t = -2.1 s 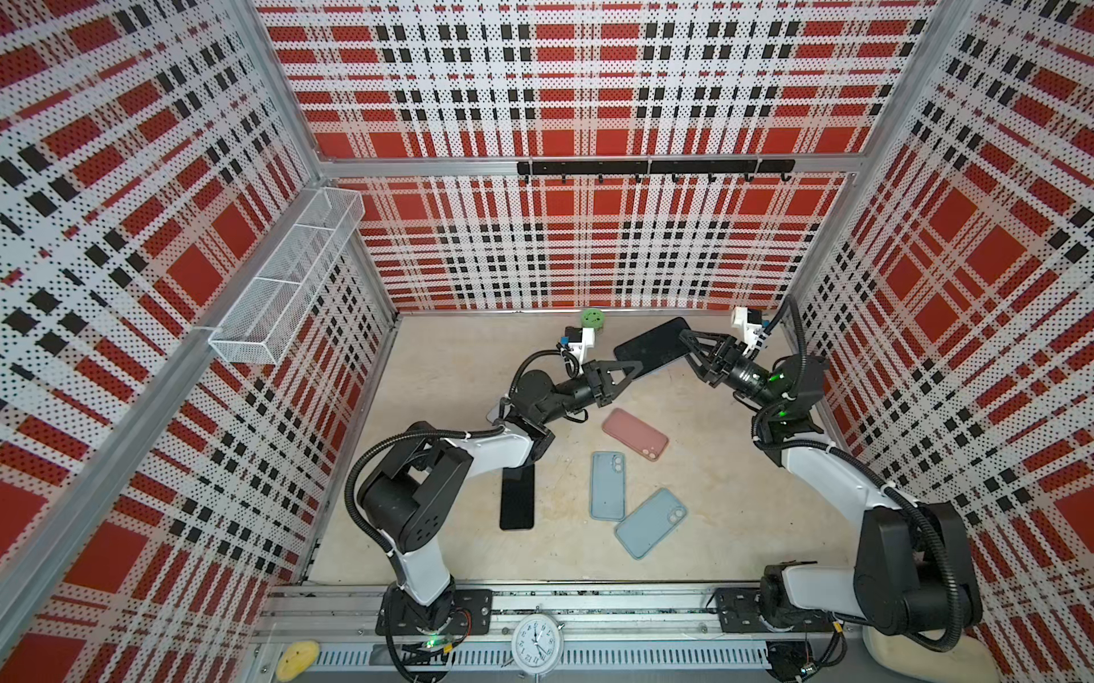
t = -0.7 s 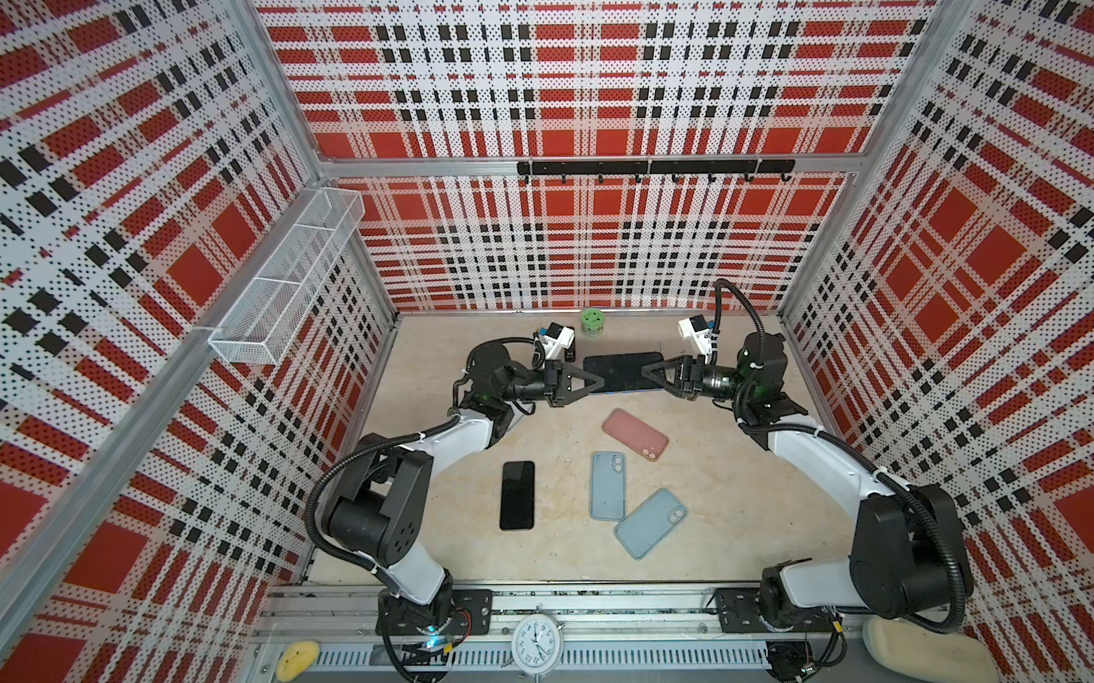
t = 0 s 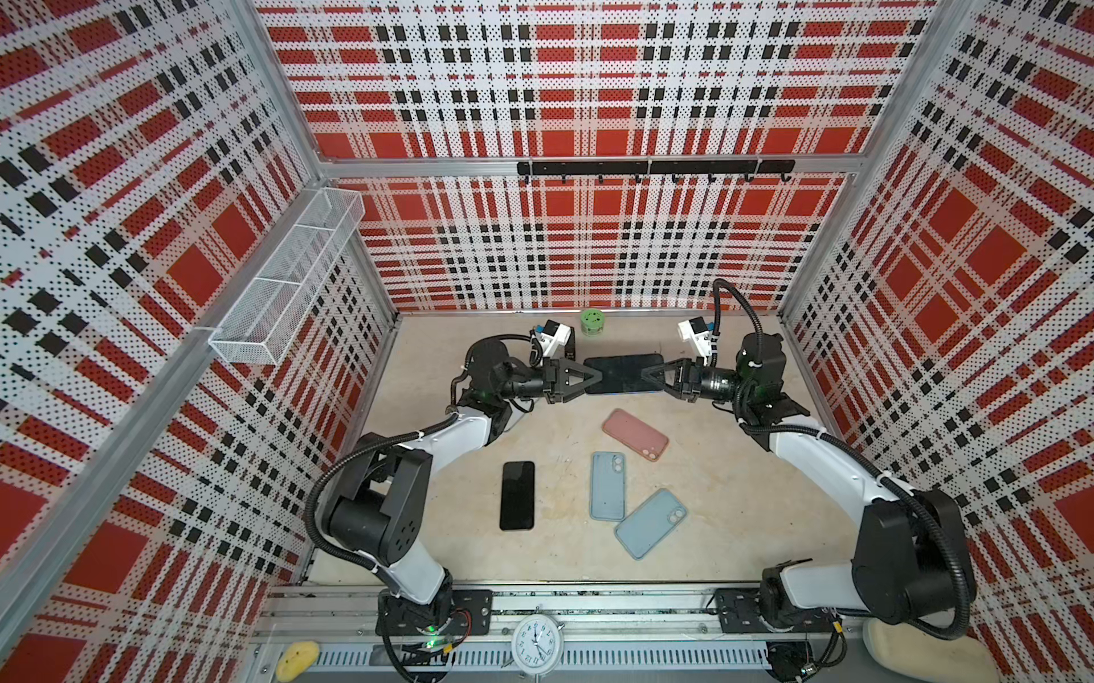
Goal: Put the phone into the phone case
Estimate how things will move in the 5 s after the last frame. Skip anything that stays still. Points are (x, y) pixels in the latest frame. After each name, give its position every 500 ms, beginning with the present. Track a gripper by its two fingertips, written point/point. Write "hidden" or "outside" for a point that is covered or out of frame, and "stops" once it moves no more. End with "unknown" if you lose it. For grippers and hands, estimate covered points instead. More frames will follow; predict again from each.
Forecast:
black phone: (624, 374) (656, 385) (688, 395) (714, 423) (732, 442) (732, 442) (731, 441) (729, 441) (723, 437) stops
pink phone case: (634, 434) (634, 434) (634, 434) (634, 434) (634, 434) (631, 431) (600, 411) (585, 406) stops
robot's left gripper: (598, 380)/(599, 375) (561, 354)/(577, 353) (533, 368)/(568, 375) (593, 398)/(626, 420) (602, 405)/(627, 418) (601, 413)/(612, 418) (569, 410)/(569, 410) (553, 413)/(562, 409) (572, 380)/(606, 395) (585, 369)/(607, 394) (577, 391)/(593, 407)
robot's right gripper: (644, 373)/(644, 373) (673, 374)/(674, 374) (704, 398)/(705, 399) (736, 434)/(737, 436) (739, 442)/(740, 444) (737, 442)/(739, 444) (736, 441)/(737, 442) (734, 441)/(736, 443) (731, 439)/(732, 440) (724, 435)/(725, 437) (722, 436)/(723, 437)

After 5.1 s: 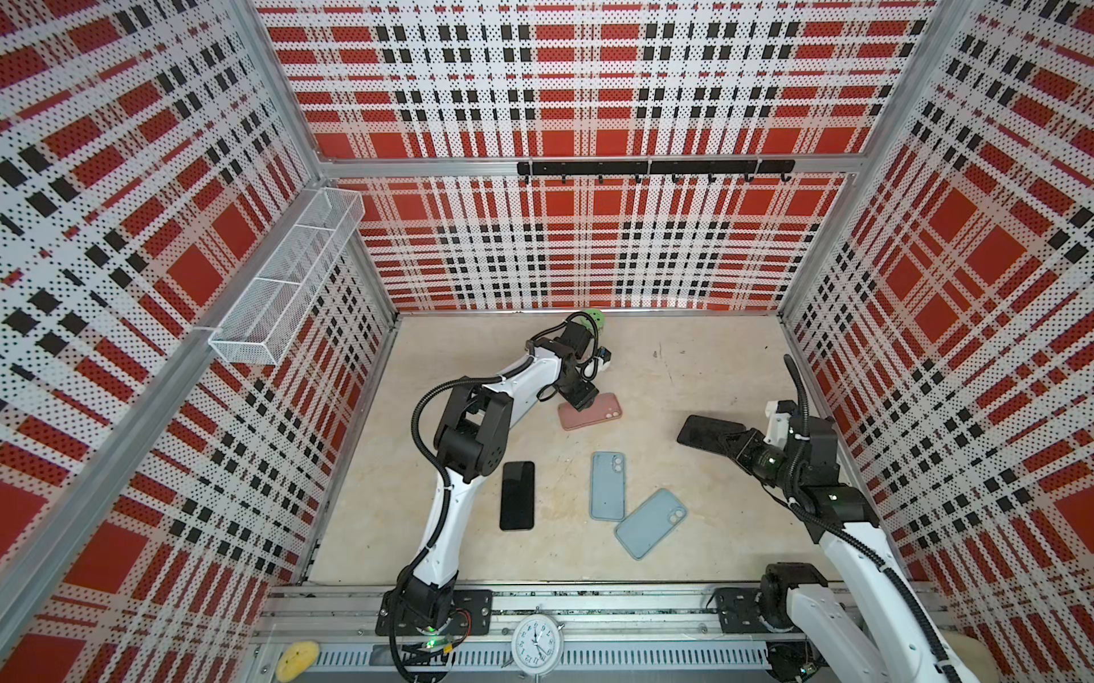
black phone: (714, 435) (714, 434) (714, 437) (714, 437) (713, 435) (711, 432) (710, 425) (706, 423) (705, 419) (692, 412) (645, 398)
robot's left gripper: (578, 391)/(592, 405) (581, 403)/(582, 404) (564, 408)/(564, 408) (591, 407)/(591, 407) (591, 426)/(591, 426) (584, 429)/(594, 412) (545, 383)/(570, 381) (564, 402)/(581, 405) (566, 410)/(569, 411) (558, 438)/(565, 438) (541, 411)/(567, 404)
robot's right gripper: (722, 436)/(723, 437) (723, 434)/(724, 435) (723, 439)/(725, 441) (723, 439)/(725, 440) (722, 438)/(723, 439) (722, 433)/(723, 434) (720, 427)/(722, 429) (718, 423)/(720, 424) (717, 420)/(718, 421) (704, 412)/(705, 413) (656, 394)/(657, 395)

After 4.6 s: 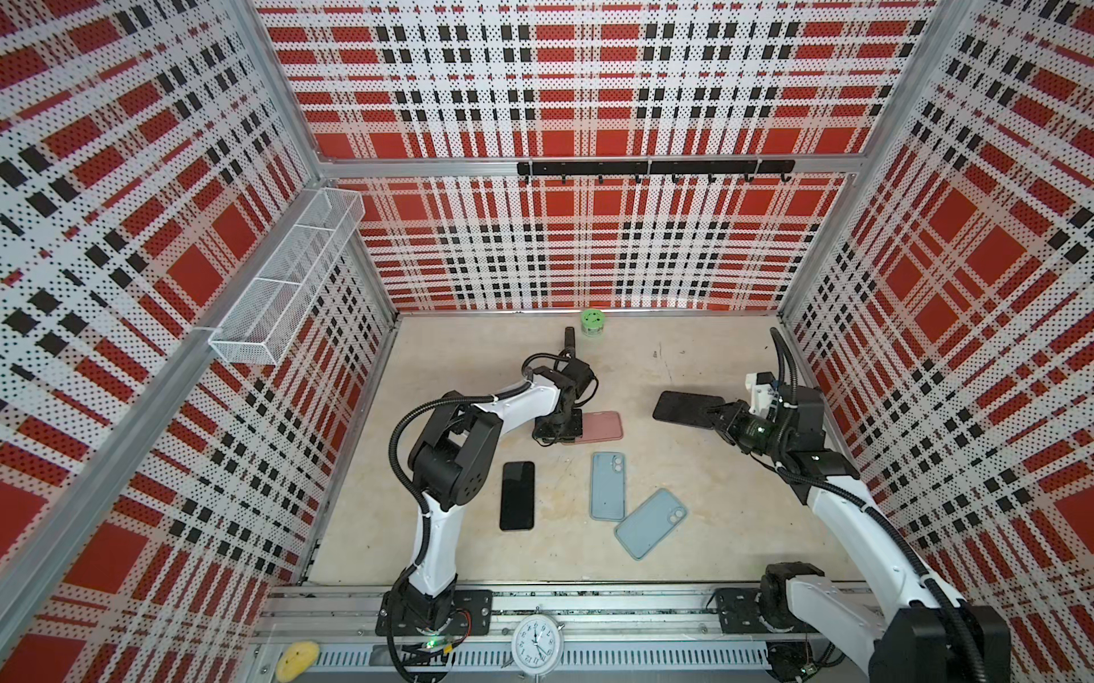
black phone: (689, 410) (634, 394) (614, 404) (595, 413) (594, 411) (594, 410) (596, 412) stops
robot's left gripper: (556, 440)/(567, 439) (534, 405)/(562, 394) (545, 429)/(571, 411) (563, 432)/(583, 414) (565, 430)/(584, 411) (562, 422)/(584, 406) stops
robot's right gripper: (699, 409)/(700, 410) (644, 393)/(645, 393) (614, 399)/(615, 400) (601, 409)/(602, 409) (601, 407)/(603, 408) (600, 405)/(601, 406) (604, 407)/(612, 410) (606, 408)/(623, 413) (606, 407)/(624, 412) (604, 405)/(624, 406) (604, 405)/(630, 405)

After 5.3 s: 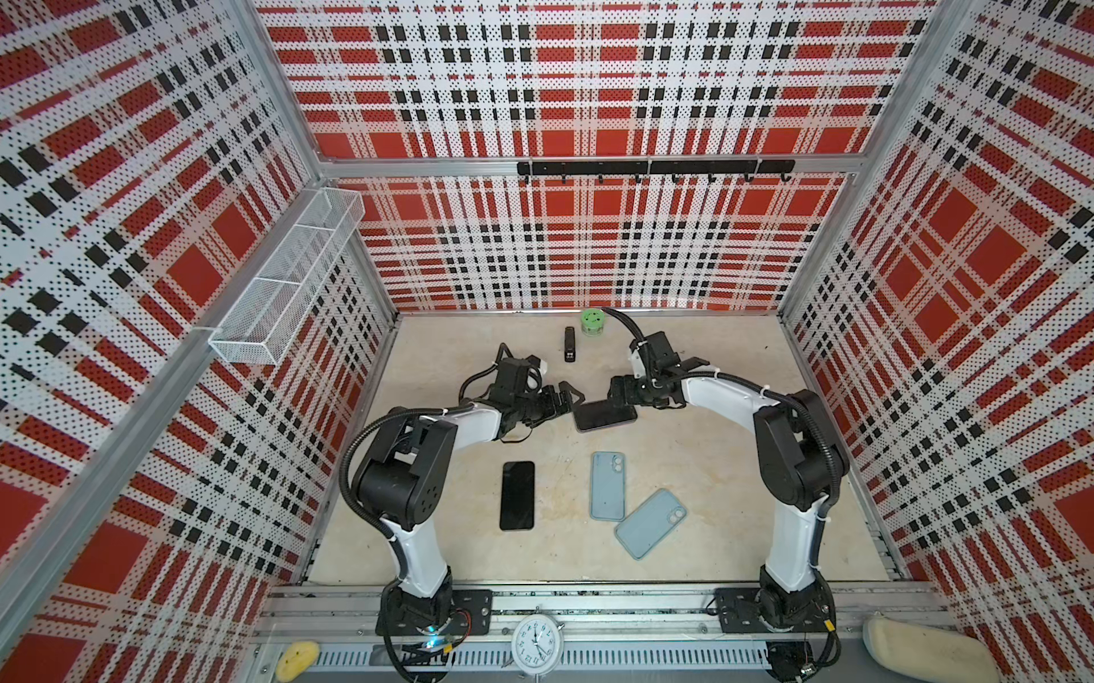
robot's left gripper: (558, 410)/(584, 399) (569, 407)/(598, 400) (575, 427)/(604, 417) (569, 426)/(597, 414) (574, 415)/(596, 405) (574, 413)/(590, 404) (575, 414)/(584, 408) (577, 418)/(586, 411) (578, 419)/(585, 413) (582, 423)/(587, 419) (587, 426)/(596, 419)

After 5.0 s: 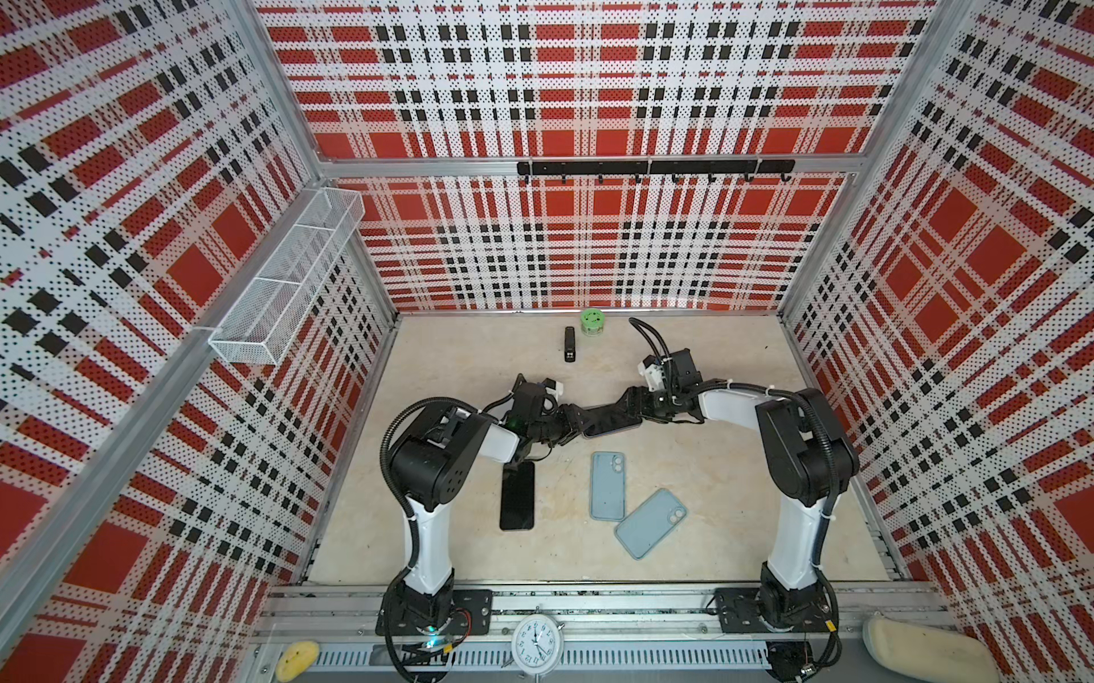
black phone: (610, 418) (607, 412) (605, 412) (608, 404) (630, 374) (650, 373) (652, 370) (654, 366) (653, 362) (650, 356) (646, 351)
robot's left gripper: (587, 426)/(596, 419) (598, 416)/(602, 412) (598, 416)/(600, 414) (597, 413)/(599, 412) (620, 369)/(621, 368) (635, 371)/(636, 371) (633, 362)/(634, 361) (638, 361)/(638, 360) (633, 349)/(633, 349) (629, 342)/(629, 342) (627, 342)/(627, 341)
robot's right gripper: (614, 408)/(635, 413) (611, 406)/(629, 412) (610, 405)/(627, 411) (623, 399)/(643, 408) (657, 368)/(668, 377) (662, 364)/(663, 367) (665, 365)/(666, 365) (667, 359)/(669, 362) (672, 354)/(672, 358) (673, 360)/(669, 364) (671, 367)/(671, 369)

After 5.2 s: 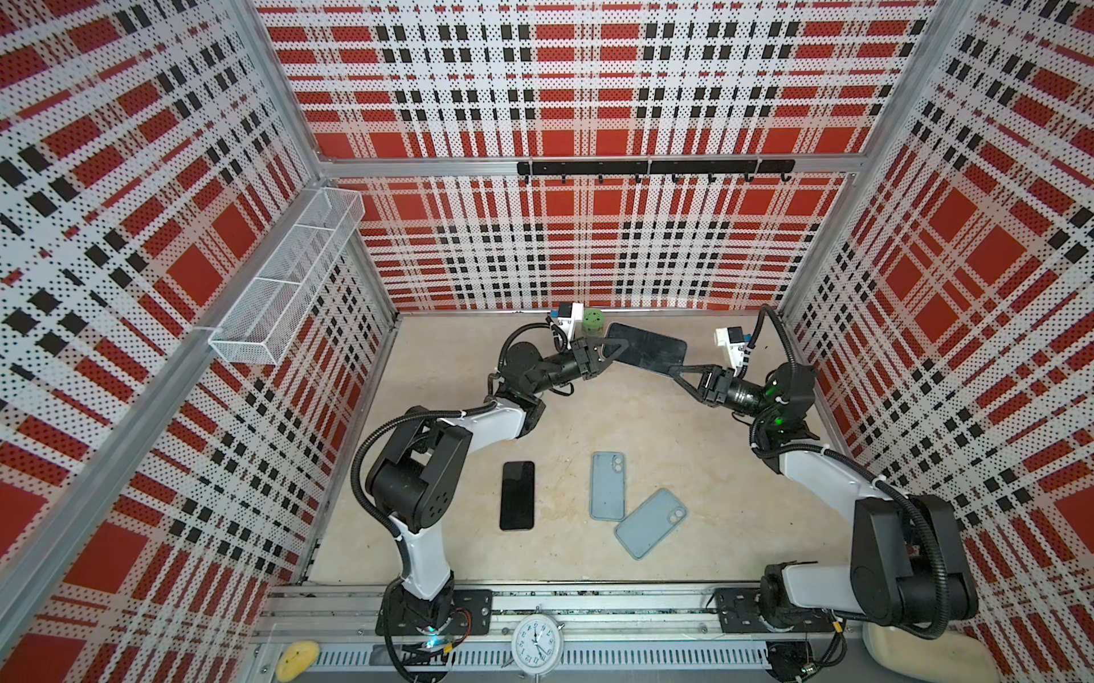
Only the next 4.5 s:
robot's right gripper: (671, 370)/(671, 371) (672, 370)/(673, 371) (662, 369)/(662, 370) (660, 371)/(659, 373) (661, 372)/(660, 372) (656, 372)/(656, 373) (643, 375)/(644, 375) (663, 374)/(663, 375) stops

